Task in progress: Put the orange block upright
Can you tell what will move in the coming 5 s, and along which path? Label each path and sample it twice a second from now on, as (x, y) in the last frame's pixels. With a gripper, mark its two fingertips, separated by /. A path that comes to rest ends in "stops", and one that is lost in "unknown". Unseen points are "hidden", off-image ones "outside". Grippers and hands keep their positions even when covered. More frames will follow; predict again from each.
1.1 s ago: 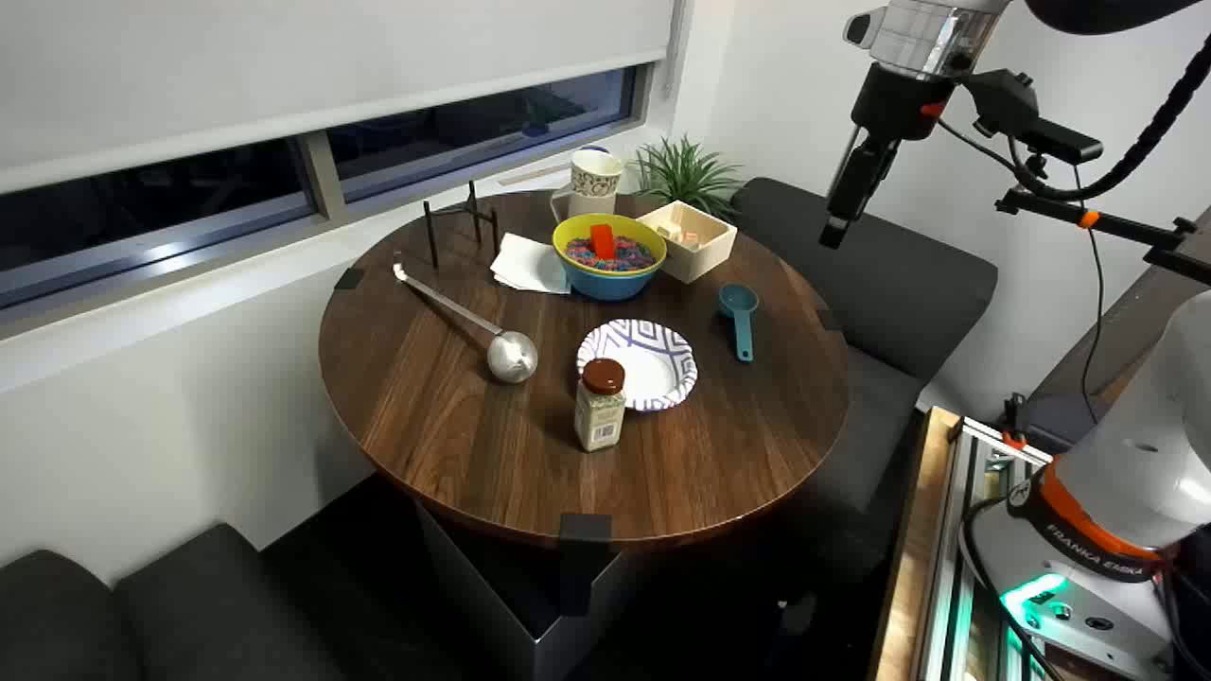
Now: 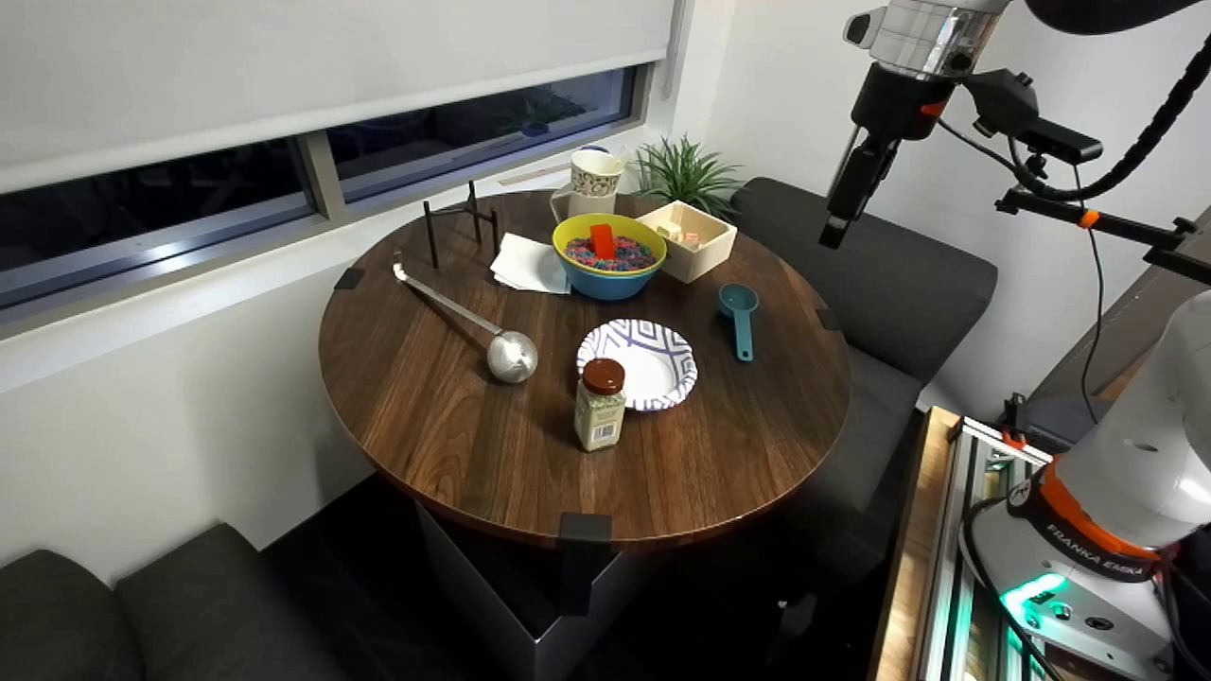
gripper: (848, 218)/(829, 245) (848, 218)/(829, 245) (820, 211)/(800, 234) (748, 205)/(702, 219) (691, 207)/(638, 218) (660, 206)/(608, 215) (641, 222)/(585, 229) (625, 225)/(571, 229) (615, 234)/(580, 237) (610, 236)/(591, 238) (615, 218)/(596, 222)

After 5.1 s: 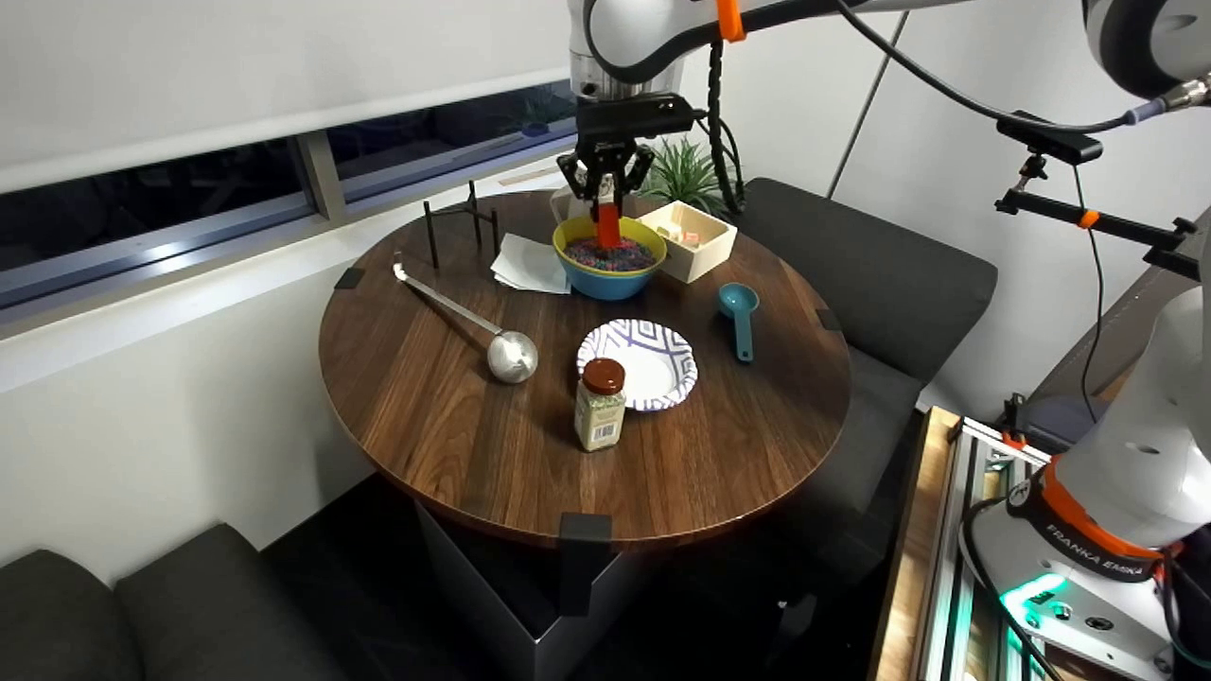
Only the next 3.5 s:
orange block: (607, 225) (629, 239) (626, 253) (613, 256) (624, 261) stops
gripper: (617, 215)/(598, 219) (639, 225)/(619, 230) (634, 245)/(614, 249) (618, 251)/(599, 254) (630, 259)/(613, 265) (633, 260)/(617, 267) (642, 259)/(616, 271) (663, 214)/(619, 234)

